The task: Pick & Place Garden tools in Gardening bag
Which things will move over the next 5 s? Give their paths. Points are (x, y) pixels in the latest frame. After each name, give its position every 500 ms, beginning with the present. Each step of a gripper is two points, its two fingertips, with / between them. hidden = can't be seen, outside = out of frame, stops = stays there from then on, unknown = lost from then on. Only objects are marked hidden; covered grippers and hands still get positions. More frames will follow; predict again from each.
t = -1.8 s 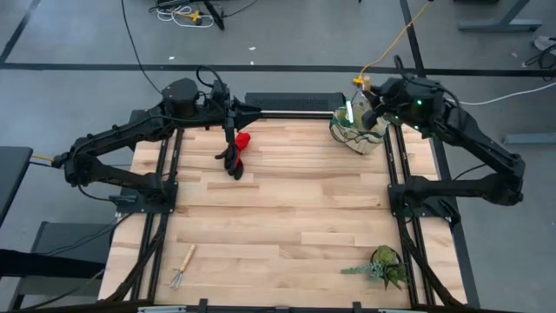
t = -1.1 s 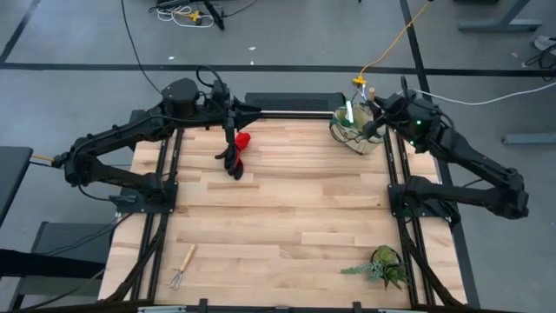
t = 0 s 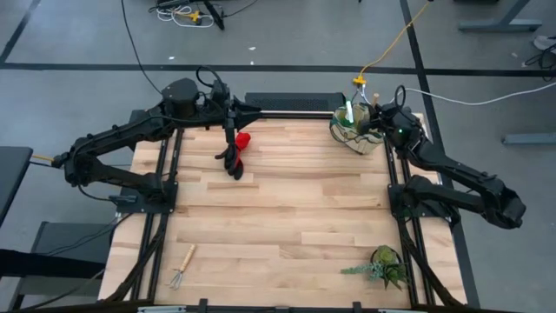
robot's left gripper: (261, 109)/(263, 114) (261, 109)/(263, 114) (261, 109)/(263, 114) (261, 109)/(263, 114) (261, 109)/(263, 114) (261, 109)/(263, 114) (263, 115)/(263, 120) (262, 150)/(262, 155) (249, 186)/(249, 192) (231, 215)/(231, 221) (211, 236)/(207, 243)
robot's right gripper: (369, 105)/(372, 104) (368, 106)/(372, 105) (367, 106)/(373, 105) (364, 107)/(376, 105) (357, 108)/(368, 105) (358, 100)/(368, 94) (351, 107)/(361, 100) (348, 111)/(357, 104) stops

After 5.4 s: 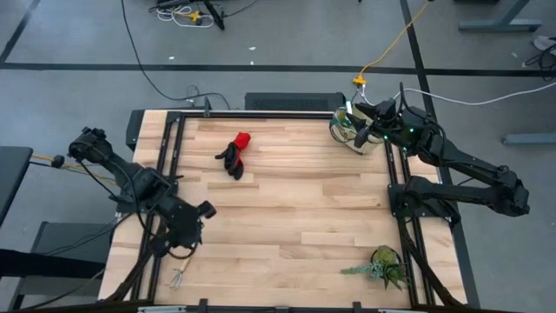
robot's left gripper: (201, 243)/(194, 249) (194, 246)/(186, 250) (194, 249)/(186, 253) (193, 249)/(186, 252) (194, 248)/(187, 251) (196, 246)/(189, 249) (197, 243)/(190, 247) (206, 243)/(199, 246) (209, 240)/(203, 243) stops

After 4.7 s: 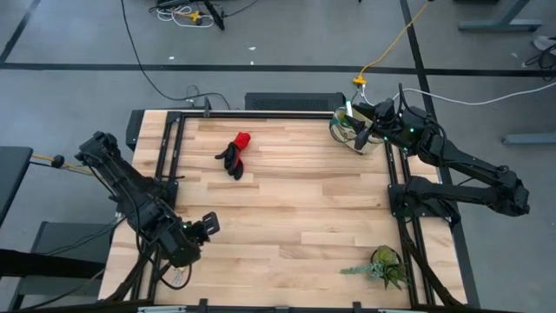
robot's left gripper: (209, 239)/(203, 243) (210, 238)/(204, 242) (211, 238)/(204, 241) (211, 237)/(205, 241) (206, 248)/(199, 250) (206, 256)/(199, 257) (200, 264)/(193, 263) (189, 268)/(183, 266) stops

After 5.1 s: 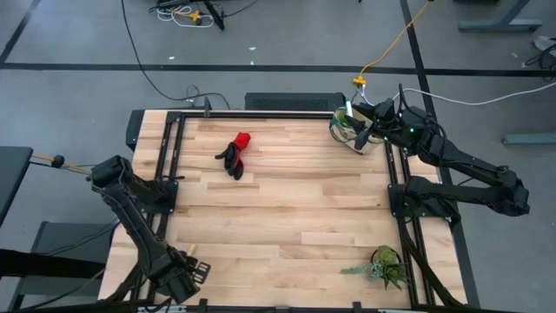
robot's left gripper: (187, 265)/(181, 262) (188, 264)/(182, 262) (190, 265)/(180, 261) (191, 262)/(179, 257) (192, 257)/(181, 252) (195, 254)/(185, 249) (197, 252)/(187, 248) (197, 251)/(187, 248) (194, 251)/(188, 249) (193, 251)/(189, 249) (200, 255)/(196, 253)

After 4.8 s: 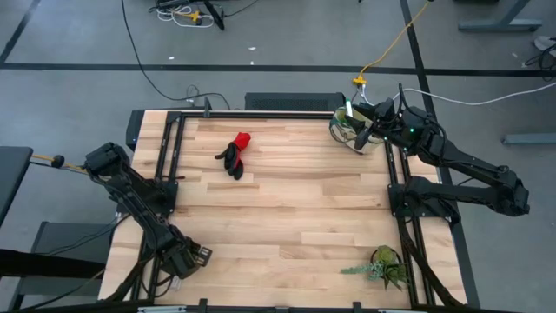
wooden-handled hand rake: (182, 269) (199, 270) (244, 263) (263, 236) (283, 208) (291, 189) (291, 181) (293, 177) stops
robot's left gripper: (194, 252)/(191, 250) (213, 253)/(209, 252) (247, 243)/(243, 244) (265, 227)/(262, 229) (278, 199)/(276, 204) (281, 181)/(280, 186) (283, 178)/(283, 183) (283, 181)/(284, 185) stops

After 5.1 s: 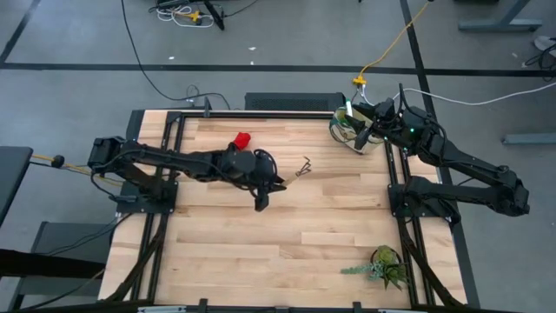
wooden-handled hand rake: (295, 175) (295, 170) (293, 149) (291, 128) (287, 114) (287, 111) (288, 110) (289, 111) (289, 112) (290, 115) (293, 122)
robot's left gripper: (285, 183)/(286, 187) (285, 179)/(286, 183) (284, 166)/(286, 169) (287, 148)/(289, 150) (286, 132)/(288, 133) (287, 129)/(288, 130) (288, 130)/(289, 130) (288, 130)/(289, 131) (288, 131)/(290, 132) (289, 134)/(290, 134) (291, 141)/(292, 142)
robot's right gripper: (345, 115)/(353, 106) (345, 115)/(353, 106) (345, 115)/(353, 106) (345, 115)/(353, 106) (345, 115)/(353, 106) (345, 113)/(353, 105) (345, 109)/(353, 100) (325, 117)/(330, 106) (319, 125)/(325, 107) (318, 125)/(326, 107) (306, 132)/(307, 123)

